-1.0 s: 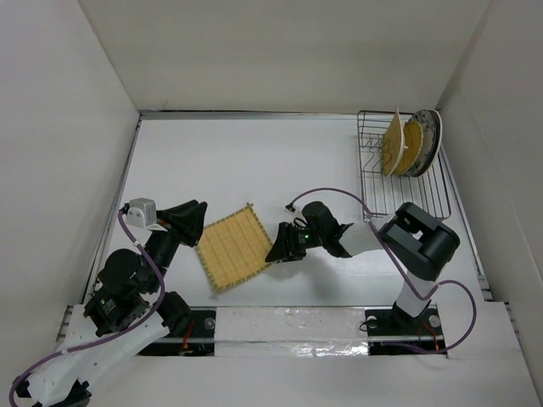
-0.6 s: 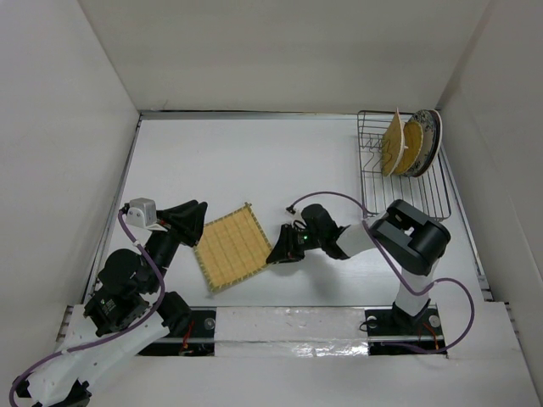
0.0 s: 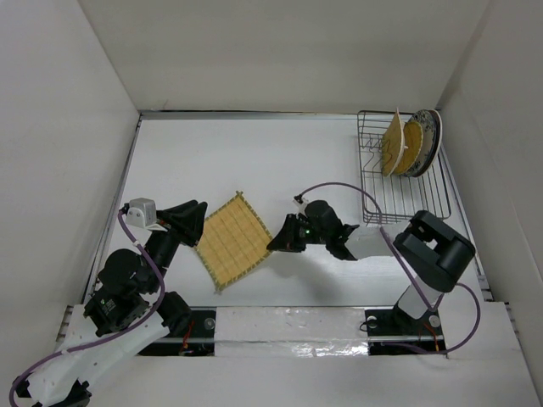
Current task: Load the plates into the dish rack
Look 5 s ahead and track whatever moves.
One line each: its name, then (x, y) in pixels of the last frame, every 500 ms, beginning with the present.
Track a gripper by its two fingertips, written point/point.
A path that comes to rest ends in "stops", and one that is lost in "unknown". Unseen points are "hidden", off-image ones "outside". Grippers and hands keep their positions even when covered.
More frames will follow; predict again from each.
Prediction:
square woven bamboo plate: (232, 241) (242, 204) (313, 131) (398, 103) (400, 125) (400, 126) (394, 125) (386, 129) (383, 131) stops
robot's left gripper: (199, 199)/(205, 200) (197, 199)/(204, 200) (197, 200)/(203, 201) (198, 201)/(205, 203) (198, 202)/(205, 204) (199, 201)/(206, 203) (202, 200)/(209, 202) (202, 200)/(209, 202) (203, 200)/(210, 202) (204, 200)/(211, 202) (206, 197)/(222, 201)
robot's right gripper: (267, 247)/(269, 248) (276, 217)/(277, 218) (353, 148)/(355, 149) (431, 116)/(433, 118) (443, 108)/(446, 109) (433, 94)/(437, 94) (418, 77)/(421, 77) (400, 101)/(403, 101) (389, 123)/(392, 123) (381, 131)/(405, 138) (380, 128)/(389, 131)

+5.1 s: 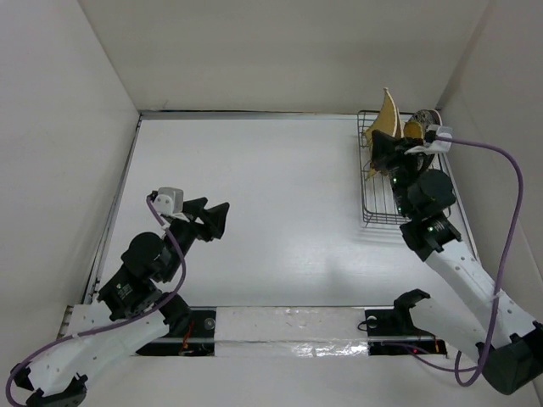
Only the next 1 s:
robot's left gripper: (209, 197)/(227, 201) (213, 196)/(237, 200) (219, 182)/(244, 186)
robot's right gripper: (373, 130)/(373, 130) (281, 200)/(282, 199) (271, 211)/(274, 209)

